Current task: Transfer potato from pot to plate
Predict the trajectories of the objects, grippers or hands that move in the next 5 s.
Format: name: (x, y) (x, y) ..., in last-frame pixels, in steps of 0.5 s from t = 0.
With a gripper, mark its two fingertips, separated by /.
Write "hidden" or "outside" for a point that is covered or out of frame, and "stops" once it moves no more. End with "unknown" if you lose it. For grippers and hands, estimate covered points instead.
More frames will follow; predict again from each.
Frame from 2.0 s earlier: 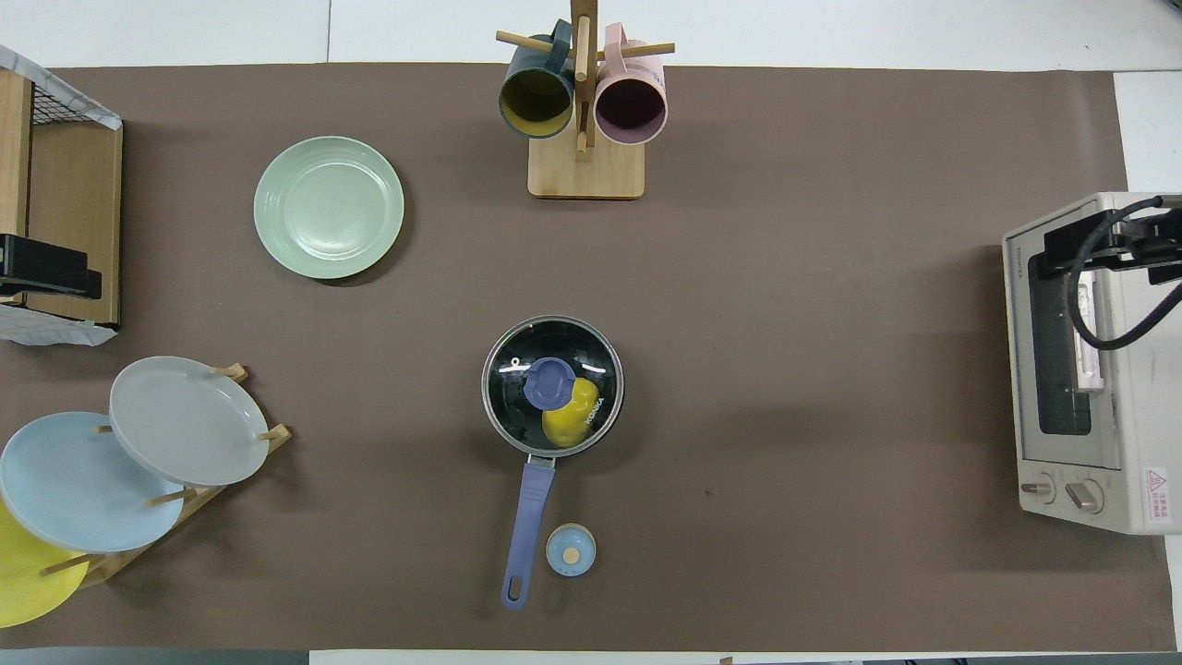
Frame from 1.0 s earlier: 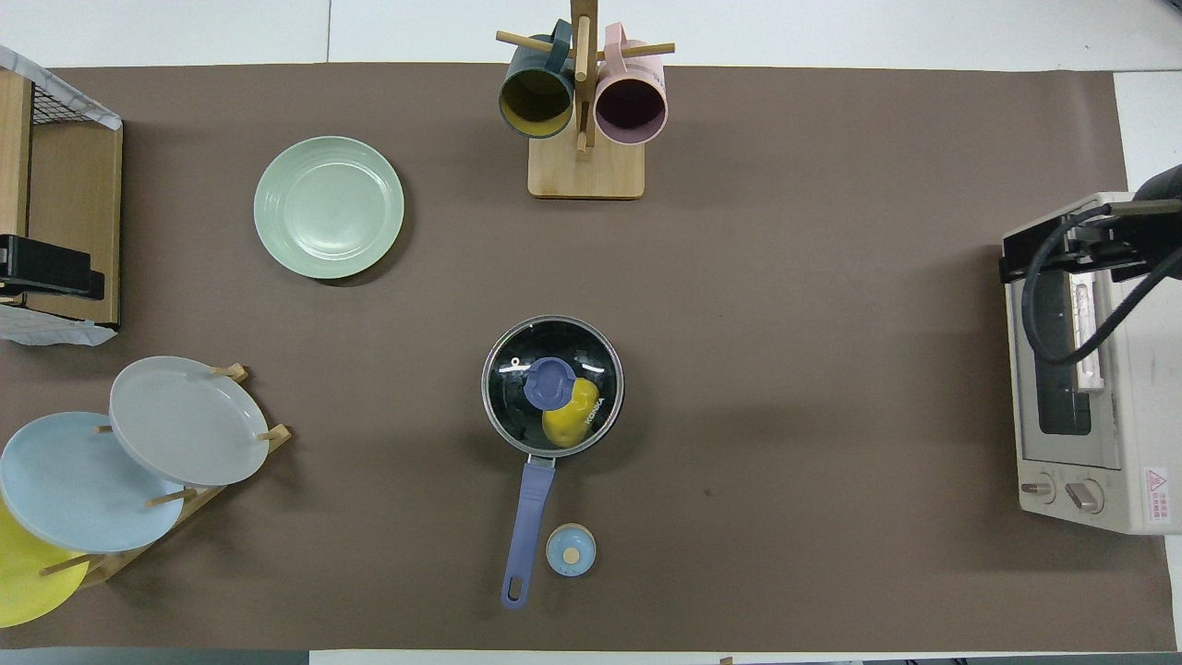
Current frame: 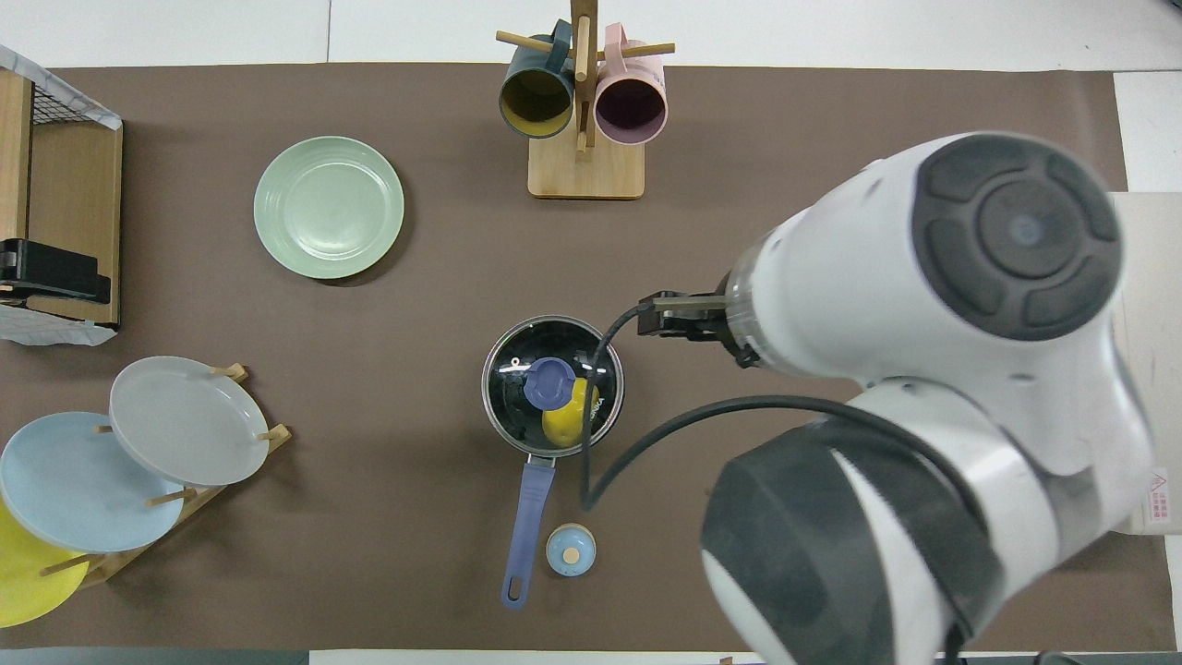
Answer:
robot's left gripper: (95, 288)/outside (103, 301)/outside (114, 311)/(5, 317) stops
robot's right gripper: (765, 330)/(667, 326) (649, 347)/(563, 342) (619, 354)/(535, 346) (594, 356)/(517, 351) (580, 361)/(504, 350) (580, 373)/(506, 362) (585, 381)/(512, 371) (587, 385)/(518, 376) (584, 388)/(520, 380) (578, 392)/(519, 385) (576, 392)/(525, 390)

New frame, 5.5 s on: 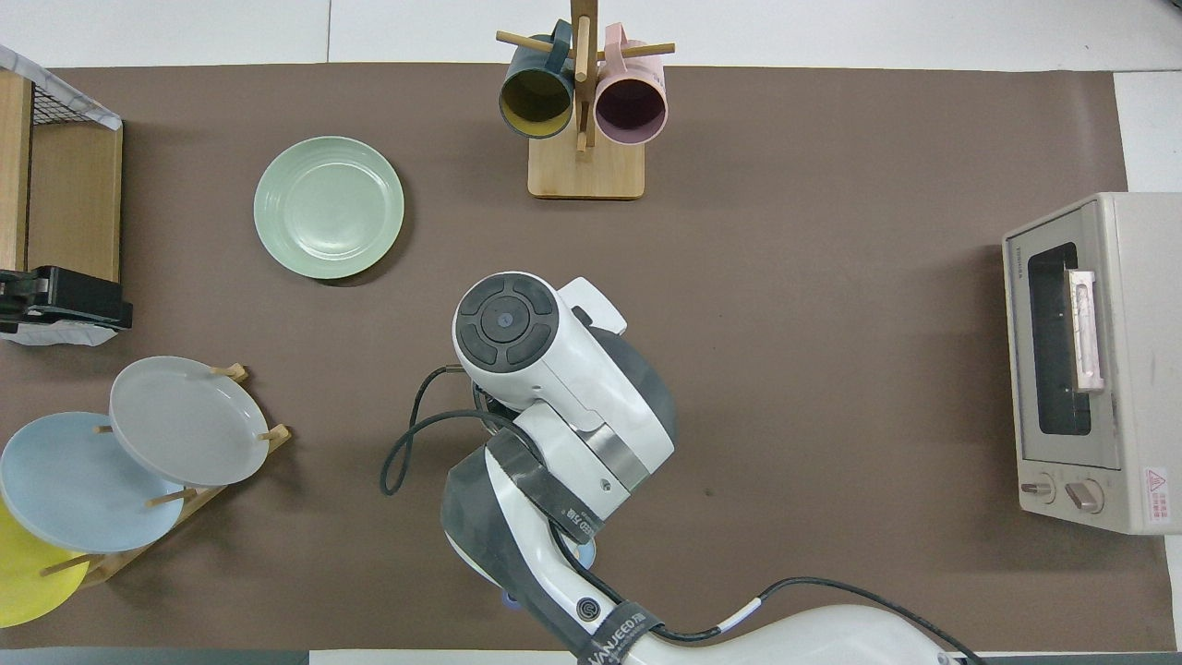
glass lid with blue knob: (552, 384) (552, 381) (575, 368) (668, 314) (783, 240) (810, 240) (820, 274) (827, 289) stops
robot's left gripper: (118, 313)/(10, 319) (118, 313)/(10, 319) (119, 314)/(11, 320) (123, 313)/(16, 319) (171, 309)/(65, 314) (227, 309)/(121, 312) (261, 308)/(156, 313) (297, 305)/(192, 310) (434, 297)/(338, 308) (511, 305)/(426, 320) (552, 326)/(474, 339)
robot's right gripper: (574, 394)/(532, 392) (578, 393)/(536, 392) (602, 390)/(558, 390) (705, 331)/(659, 334) (835, 242)/(788, 249) (833, 247)/(790, 254) (856, 276)/(817, 286) (855, 289)/(816, 299) (882, 282)/(816, 297) (886, 267)/(817, 283) (921, 245)/(843, 261)

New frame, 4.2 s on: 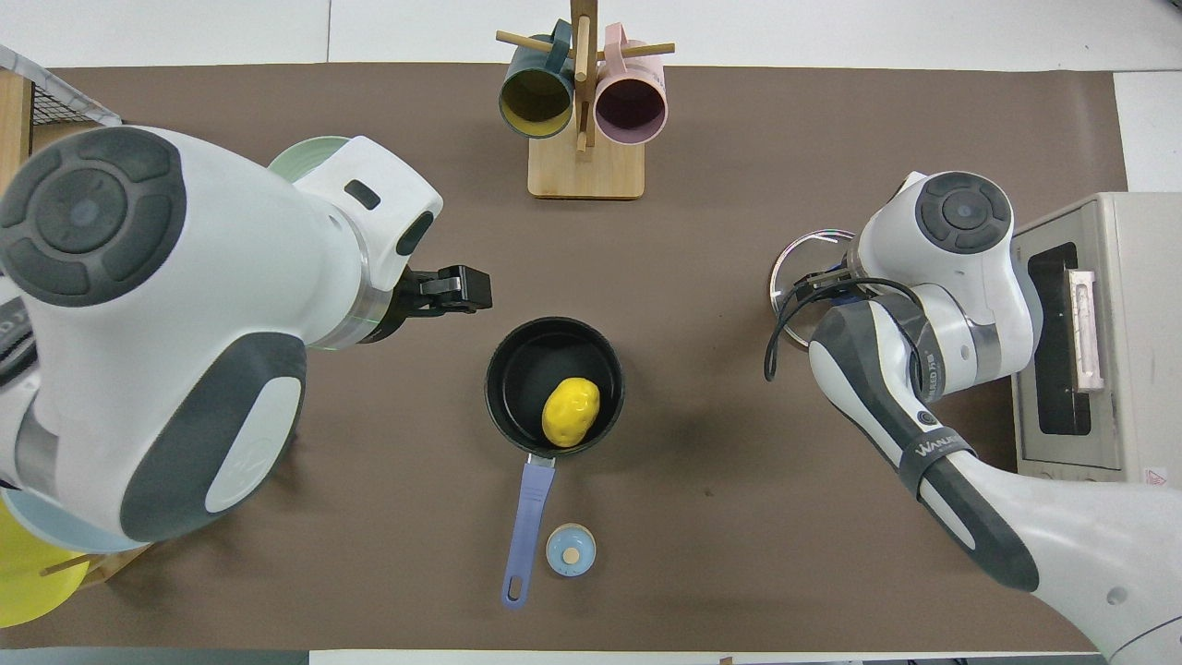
yellow potato: (571, 410) (571, 410) (571, 410) (571, 410) (571, 410) (571, 410) (570, 410) (567, 412) (568, 408) (564, 392) (510, 336)
robot's left gripper: (463, 298)/(370, 309) (529, 308)/(447, 323) (562, 338)/(485, 349) (582, 374)/(509, 376) (596, 387)/(528, 385) (598, 392)/(531, 387) (597, 394)/(538, 390) (590, 394)/(549, 391) (590, 393)/(549, 389) (589, 374)/(547, 371) (557, 329)/(511, 326)
robot's right gripper: (881, 280)/(814, 295) (895, 260)/(824, 276) (924, 244)/(845, 258) (954, 252)/(870, 263) stops

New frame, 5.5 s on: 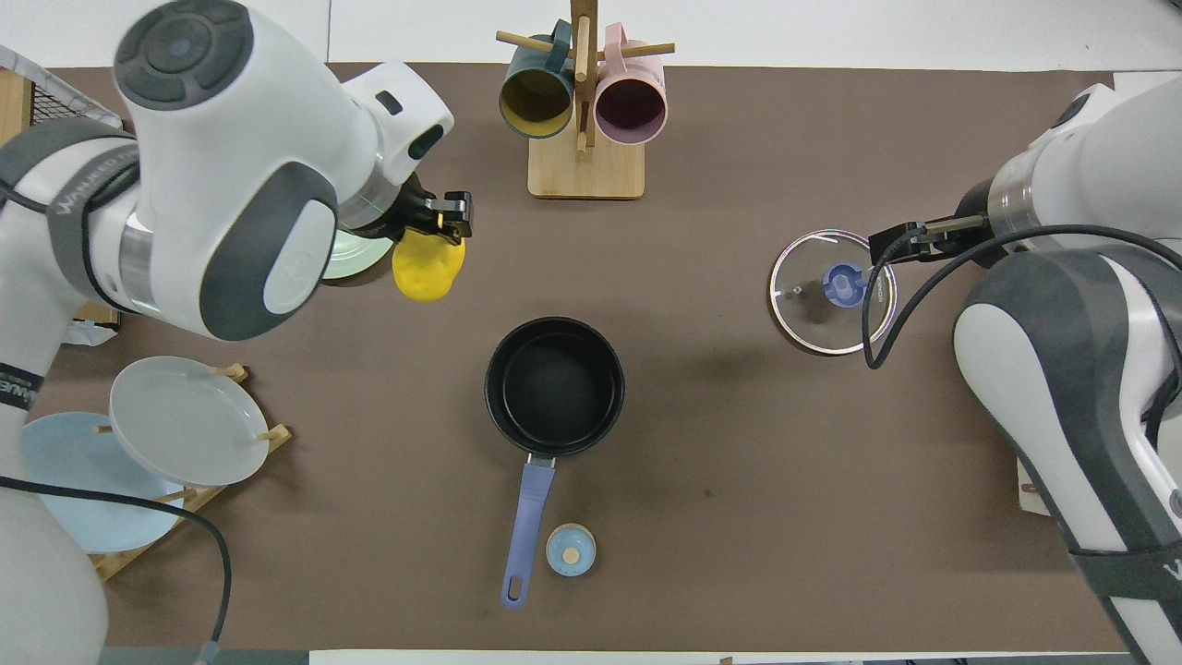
yellow potato: (428, 260) (349, 209) (320, 190) (316, 203) (323, 212) stops
robot's left gripper: (455, 234)/(405, 234) (366, 182)/(321, 181) (338, 168)/(297, 168) (332, 182)/(292, 185) (339, 189)/(295, 192) (337, 183)/(269, 186) (312, 156)/(235, 159) (278, 159)/(190, 160) (214, 166)/(111, 163) (207, 177)/(102, 174) (119, 238)/outside
robot's right gripper: (967, 246)/(881, 257) (1005, 246)/(914, 255) (1018, 245)/(926, 253) (1018, 245)/(927, 253) (1018, 245)/(927, 253) (1022, 244)/(930, 252) (1074, 261)/(976, 266) outside/(1086, 290) (1137, 261)/(1031, 259) (1133, 248)/(1027, 249) (1143, 246)/(1038, 247)

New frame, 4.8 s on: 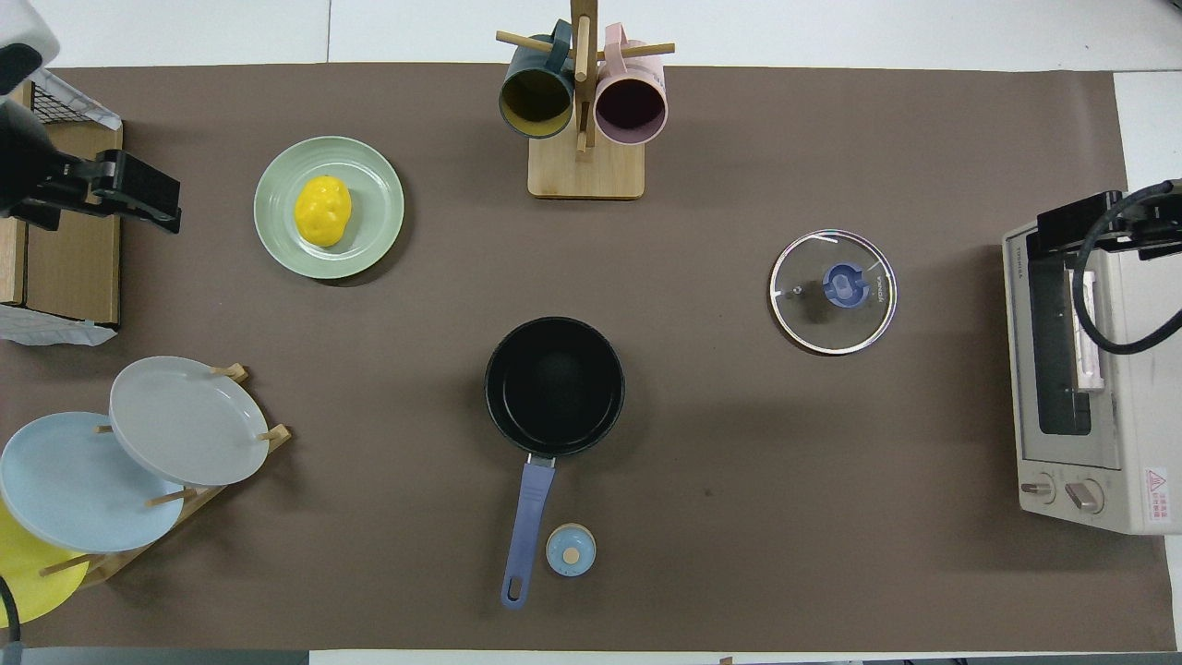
robot's left gripper: (165, 219)/(50, 217) (84, 281)/outside (95, 283)/outside (97, 282)/outside (94, 266)/outside (119, 273)/(6, 273) (129, 293)/(19, 296) (124, 299)/(13, 303) (111, 300)/(0, 306) stops

